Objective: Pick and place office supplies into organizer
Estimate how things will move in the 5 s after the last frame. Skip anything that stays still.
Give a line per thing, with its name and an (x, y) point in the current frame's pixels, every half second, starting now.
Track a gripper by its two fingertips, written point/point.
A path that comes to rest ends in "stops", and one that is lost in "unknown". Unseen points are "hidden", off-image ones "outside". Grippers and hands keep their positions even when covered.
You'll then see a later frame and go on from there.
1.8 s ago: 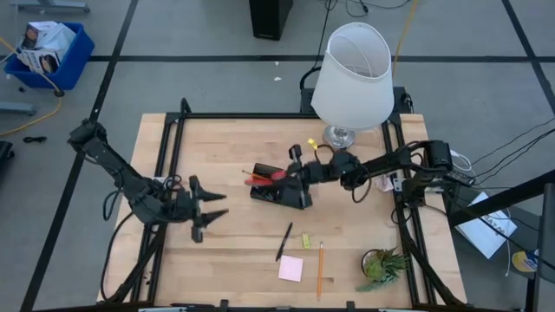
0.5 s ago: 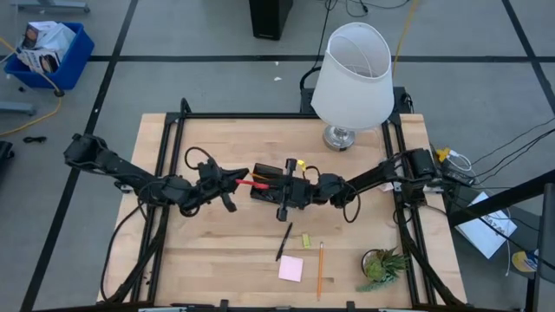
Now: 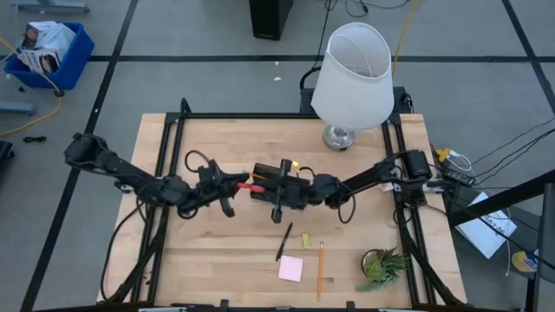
red-handled scissors: (257, 188) (271, 175) (265, 159) (259, 158) (258, 172) stops
robot's left gripper: (249, 175)/(249, 177) (242, 197)/(243, 200) (238, 217)/(238, 221) (238, 219)/(238, 223) (238, 219)/(238, 223) (233, 230)/(232, 235) (234, 230)/(233, 235) (236, 224)/(236, 228) (238, 221)/(238, 225) (235, 231)/(234, 236) (235, 233)/(234, 237)
robot's right gripper: (252, 184)/(253, 181) (268, 174)/(268, 172) (259, 160)/(260, 158) (254, 157)/(255, 154) (254, 159)/(255, 155) (251, 183)/(251, 178) (289, 241)/(287, 237) (322, 245)/(321, 241) (315, 239)/(317, 236) (319, 243)/(323, 243) (313, 254)/(319, 254)

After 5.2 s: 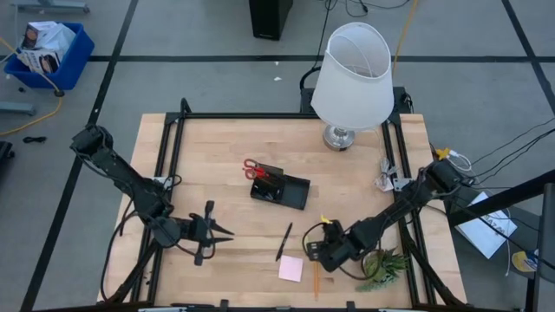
orange pencil: (317, 270) (317, 270) (317, 270) (317, 270) (318, 270) (319, 268) (321, 263) (323, 257) stops
robot's right gripper: (318, 253)/(325, 252) (317, 253)/(324, 251) (307, 249)/(314, 247) (315, 244)/(322, 242) (315, 248)/(322, 245) (326, 247)/(327, 247) (323, 238)/(323, 238) (303, 217)/(303, 217) (306, 234)/(306, 234) (301, 245)/(304, 243) (310, 247)/(313, 244)

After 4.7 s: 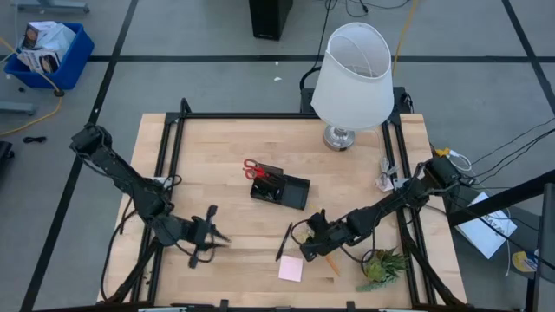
robot's left gripper: (231, 242)/(230, 246) (214, 230)/(212, 234) (211, 217)/(209, 221) stops
robot's right gripper: (303, 249)/(306, 246) (316, 241)/(319, 238) (325, 235)/(329, 232) (326, 236)/(330, 233) (335, 233)/(339, 230) (313, 235)/(317, 231) (310, 239)/(318, 233) (314, 240)/(320, 234) (318, 238)/(318, 238) (313, 228)/(313, 228) (305, 219)/(305, 218)

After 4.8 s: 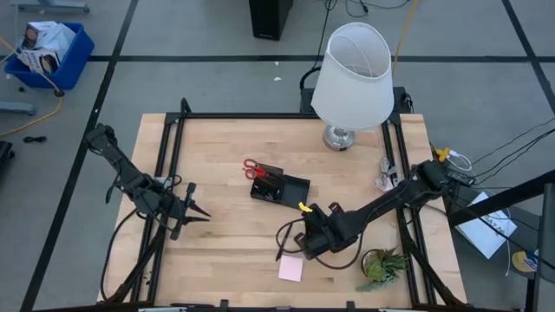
orange pencil: hidden hidden hidden (319, 237) hidden (319, 234) (317, 230) hidden hidden hidden (264, 173)
robot's right gripper: (309, 220)/(309, 220) (303, 225)/(303, 225) (308, 229)/(309, 227) (305, 229)/(308, 224) (306, 230)/(308, 226) (307, 227)/(308, 226) (303, 221)/(304, 221) (287, 220)/(287, 219) (268, 192)/(268, 192) (260, 156)/(261, 155) (260, 155)/(260, 155)

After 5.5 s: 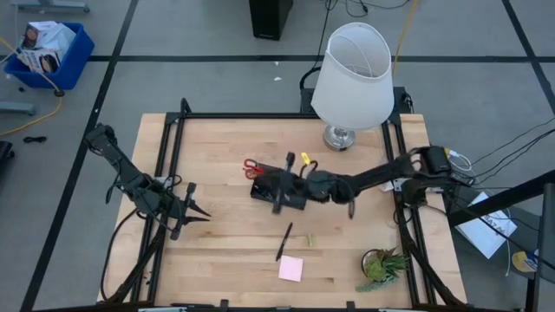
robot's right gripper: (256, 173)/(256, 173) (270, 246)/(269, 246) (292, 262)/(292, 261) (297, 257)/(297, 257) (303, 244)/(310, 238) (310, 238)/(319, 232) (309, 241)/(318, 234) (310, 243)/(318, 237) (314, 242)/(319, 239) (310, 238)/(313, 235) (280, 227)/(283, 224)

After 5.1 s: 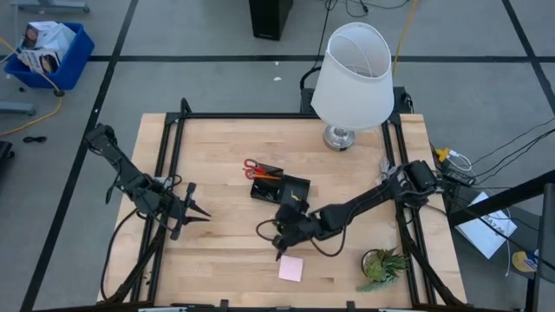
pink sticky note pad: (290, 269) (290, 269) (290, 269) (290, 269) (290, 269) (290, 269) (290, 269) (290, 269) (289, 263) (286, 255) (284, 250)
robot's right gripper: (273, 222)/(275, 219) (262, 199)/(263, 195) (263, 191)/(265, 187) (262, 197)/(266, 188) (272, 246)/(274, 236) (291, 285)/(291, 273) (301, 287)/(300, 277) (298, 283)/(296, 273) (296, 272)/(296, 269) (295, 256)/(295, 256) (291, 268)/(291, 265)

